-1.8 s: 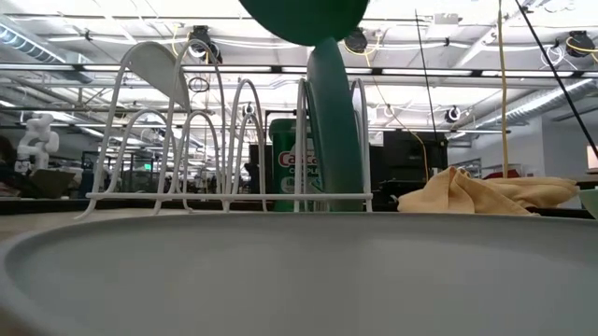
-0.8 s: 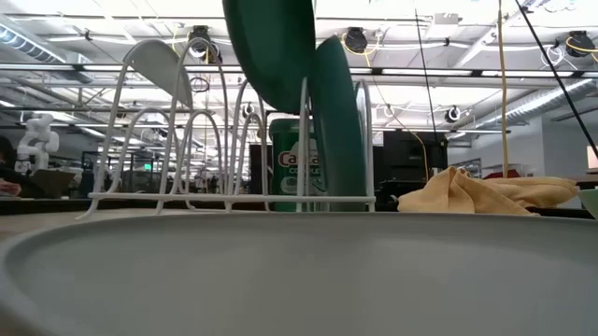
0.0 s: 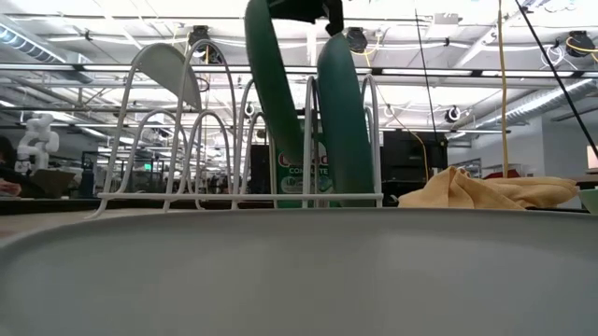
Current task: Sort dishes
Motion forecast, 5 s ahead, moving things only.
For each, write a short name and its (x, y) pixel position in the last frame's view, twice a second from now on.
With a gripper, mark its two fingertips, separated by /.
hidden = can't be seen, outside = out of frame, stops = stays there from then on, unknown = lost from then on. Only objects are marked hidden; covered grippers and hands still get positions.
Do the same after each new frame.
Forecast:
dark green plate: (276, 79) (279, 105) (278, 117) stops
light green plate: (596, 207) (596, 207) (596, 207) (596, 207) (596, 207) (596, 207) (596, 207) (596, 191) (524, 145) (400, 79) (277, 13)
gray plate: (327, 278) (327, 278) (327, 278) (327, 278) (327, 278) (327, 278) (327, 278) (307, 278) (299, 278) stops
robot's right gripper: (259, 13)/(255, 6) (274, 22)/(266, 11) outside (413, 6)/(398, 12) (523, 107)/(493, 117) (593, 183)/(549, 193) outside/(577, 213) outside (489, 82)/(489, 82) outside outside

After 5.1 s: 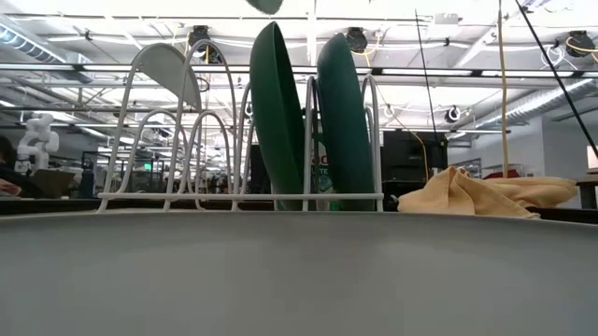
light green plate: (252, 0) (217, 11) (238, 62) (235, 101) (237, 119) (230, 127) stops
gray plate: (299, 278) (299, 278) (299, 278) (299, 278) (299, 278) (299, 278) (299, 278) (299, 278) (299, 278) (299, 278) (301, 219)
robot's left gripper: outside outside outside outside outside outside outside outside outside (3, 203)/outside (37, 253)/outside

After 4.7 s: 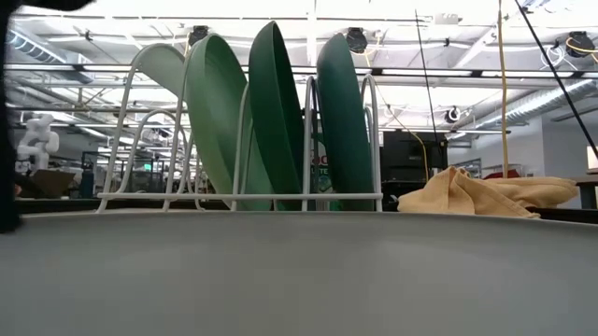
gray plate: (299, 278) (302, 179) (304, 79) (306, 0) hidden hidden hidden hidden hidden hidden hidden
robot's left gripper: (15, 210)/outside (14, 270)/outside (3, 153)/(0, 154) outside outside outside outside outside stops

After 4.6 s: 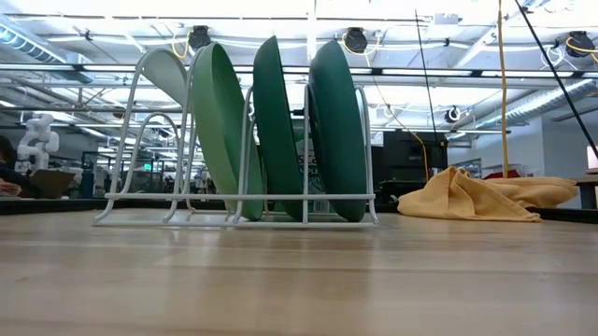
gray plate: hidden hidden hidden hidden hidden hidden hidden hidden hidden (198, 2) (200, 21)

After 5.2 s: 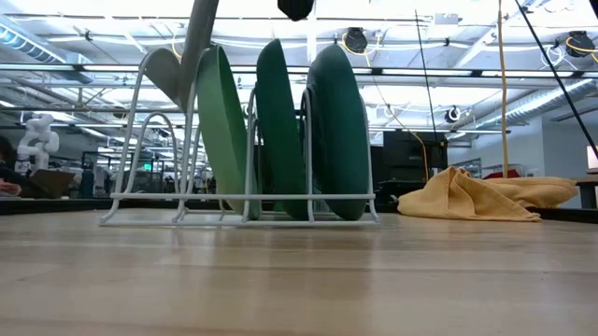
dark green plate: (281, 131) (275, 133) (265, 134) (256, 134) stops
light green plate: (227, 133) (221, 133) (212, 132) (202, 132) stops
gray plate: (199, 33) (185, 79) (171, 88) (154, 112) (153, 124) stops
teal plate: (337, 132) (333, 133) (321, 133) (311, 133) stops
white wire dish rack: (240, 139) (235, 139) (222, 139) (211, 138) stops
robot's right gripper: outside (188, 18)/(190, 19) (173, 27)/(175, 29) (150, 25)/(159, 32) (140, 22)/(158, 35) outside outside outside outside outside outside

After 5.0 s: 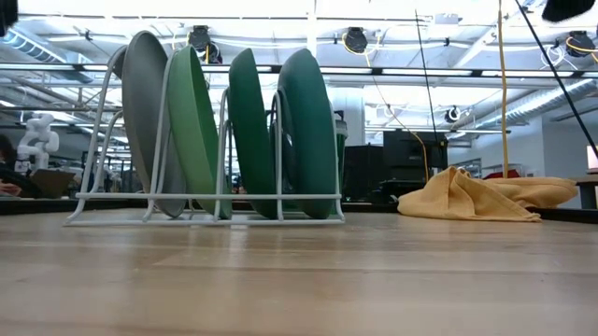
robot's left gripper: outside outside outside (92, 10)/(92, 10) (86, 49)/(86, 49) (74, 43)/(74, 43) (59, 40)/(59, 40) stops
robot's right gripper: outside outside (551, 1)/(551, 1) (546, 27)/(546, 27) (540, 36)/(540, 36) (537, 42)/(537, 42) (522, 56)/(522, 56) stops

